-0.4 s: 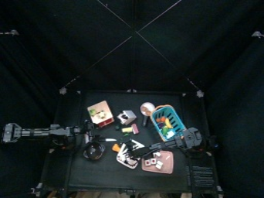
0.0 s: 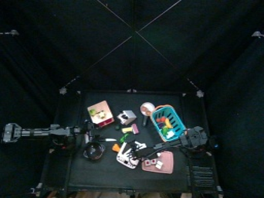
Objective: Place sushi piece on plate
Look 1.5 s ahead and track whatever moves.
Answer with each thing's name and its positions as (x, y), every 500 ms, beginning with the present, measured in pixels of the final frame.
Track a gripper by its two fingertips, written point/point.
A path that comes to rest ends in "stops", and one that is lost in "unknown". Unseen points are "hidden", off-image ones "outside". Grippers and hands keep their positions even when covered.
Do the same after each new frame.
right gripper: (128, 161)/(126, 155) (143, 162)/(141, 157) (153, 163)/(153, 158) (158, 163)/(157, 159)

